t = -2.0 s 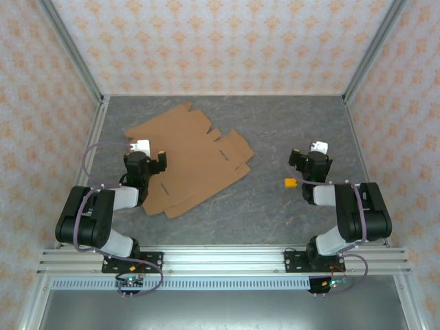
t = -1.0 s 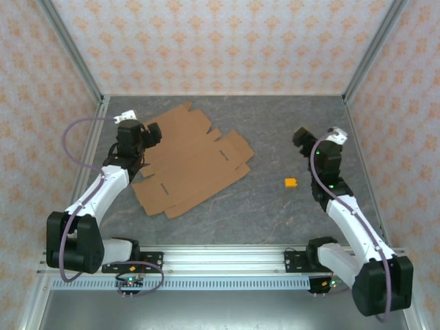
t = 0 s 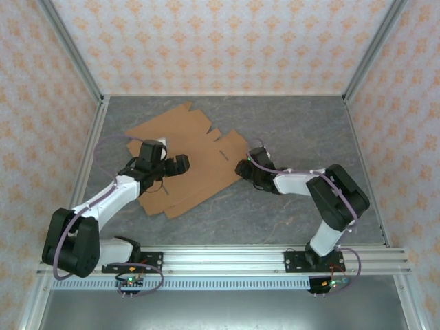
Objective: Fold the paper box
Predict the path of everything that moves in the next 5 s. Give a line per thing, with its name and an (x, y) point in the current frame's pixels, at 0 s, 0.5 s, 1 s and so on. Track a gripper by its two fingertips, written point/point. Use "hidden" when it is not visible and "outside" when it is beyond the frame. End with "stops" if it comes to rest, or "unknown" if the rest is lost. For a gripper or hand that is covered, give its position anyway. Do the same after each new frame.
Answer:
brown cardboard box: (186, 160) (193, 149) (196, 142) (191, 142) (190, 141) (200, 142) (215, 146) (229, 150) (225, 158) (220, 166) (221, 166)
robot's left gripper: (166, 166)/(185, 162) (184, 174)/(204, 178) (202, 167)/(212, 175) (214, 162)/(215, 162) (219, 157)/(220, 158) (224, 158)/(224, 159) (224, 159)/(236, 164) (178, 136)/(199, 136) (160, 143)/(180, 141) (193, 91)/(206, 102) (210, 105)/(210, 106)
robot's right gripper: (239, 168)/(248, 172) (252, 145)/(252, 145) (253, 142)/(253, 142) (249, 122)/(261, 129) (237, 117)/(251, 127) (231, 118)/(241, 123) (250, 118)/(250, 118) (268, 113)/(268, 113) (260, 115)/(260, 115) (244, 115)/(244, 115) (242, 113)/(242, 113)

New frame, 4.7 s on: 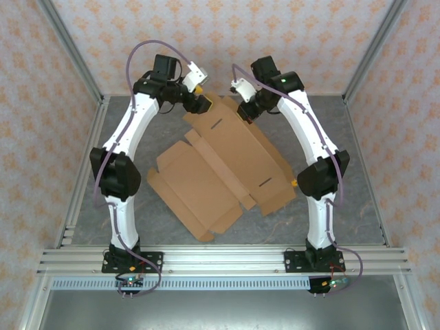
brown cardboard box: (219, 168) (222, 164) (224, 160) (225, 159) (226, 159) (227, 159) (230, 153) (231, 152) (224, 153) stops
robot's left gripper: (201, 92)/(210, 103) (210, 105)/(210, 105) (202, 101)/(203, 101) (194, 108)/(198, 111) (189, 108)/(191, 109) (183, 126)/(183, 126) (182, 124)/(182, 124) (183, 124)/(183, 124) (183, 123)/(183, 124) (159, 126)/(169, 125) (212, 155)/(216, 154)
robot's right gripper: (241, 115)/(241, 115) (241, 111)/(246, 107) (257, 124)/(265, 117) (249, 116)/(249, 116) (247, 110)/(247, 110) (242, 115)/(244, 113) (236, 114)/(244, 104) (239, 107)/(251, 90) (240, 112)/(242, 110) (242, 113)/(242, 113) (240, 113)/(240, 113)

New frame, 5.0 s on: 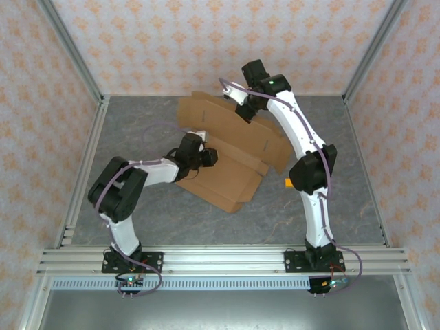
brown cardboard box: (225, 151) (224, 152) (224, 152) (222, 155) (221, 159) (219, 163) (219, 164) (219, 166) (220, 165) (223, 162) (225, 159)
robot's left gripper: (212, 155)/(216, 154) (224, 147)/(226, 146) (227, 145)/(227, 145) (227, 145)/(227, 145) (221, 150)/(226, 148) (201, 164)/(205, 163) (203, 180)/(203, 180) (216, 176)/(217, 176) (223, 179)/(223, 179) (220, 179)/(222, 178) (222, 183)/(222, 183)
robot's right gripper: (240, 113)/(240, 113) (240, 114)/(240, 114) (240, 114)/(240, 114) (238, 119)/(238, 119) (238, 119)/(238, 119) (233, 122)/(233, 122) (229, 122)/(230, 122) (227, 124)/(227, 123) (227, 127)/(227, 127) (231, 120)/(231, 120) (230, 118)/(230, 118)

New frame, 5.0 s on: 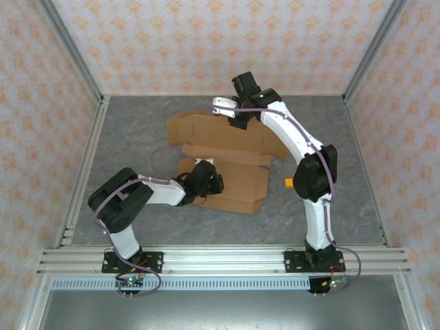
brown cardboard box: (225, 159) (227, 165) (228, 170) (227, 159) (228, 157) stops
robot's left gripper: (222, 183)/(222, 183) (230, 180)/(230, 180) (203, 167)/(208, 167) (156, 153)/(165, 150) (155, 142)/(164, 139) (158, 141)/(170, 139) (159, 139)/(172, 137) (159, 135)/(170, 133) (169, 121)/(183, 125) (180, 119)/(187, 122) (184, 121)/(191, 124)

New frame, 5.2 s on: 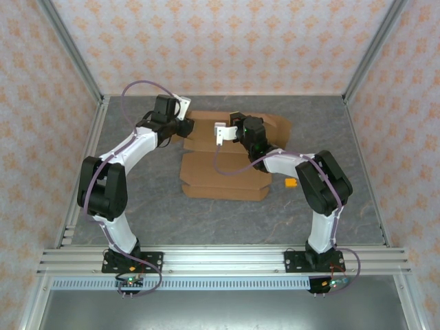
brown cardboard box: (229, 154) (229, 152) (229, 149) (230, 148) (229, 147) (227, 146) (226, 145) (226, 145) (227, 145) stops
robot's left gripper: (182, 121)/(190, 123) (180, 116)/(187, 118) (191, 119)/(193, 120) (194, 116)/(197, 117) (171, 128)/(182, 128) (175, 139)/(185, 138) (178, 140)/(189, 138) (183, 137)/(194, 135) (190, 134)/(195, 133) (197, 136)/(204, 134) (196, 138)/(204, 137)

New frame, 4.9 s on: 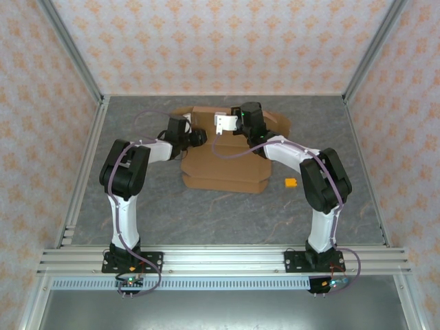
robot's left gripper: (197, 137)/(205, 135) (188, 138)/(198, 136) (164, 128)/(177, 125) (164, 122)/(177, 121) (174, 118)/(177, 118) (177, 122)/(177, 122) (178, 126)/(178, 126) (182, 128)/(183, 128) (190, 130)/(194, 131) (190, 128)/(199, 130) (188, 132)/(197, 134)

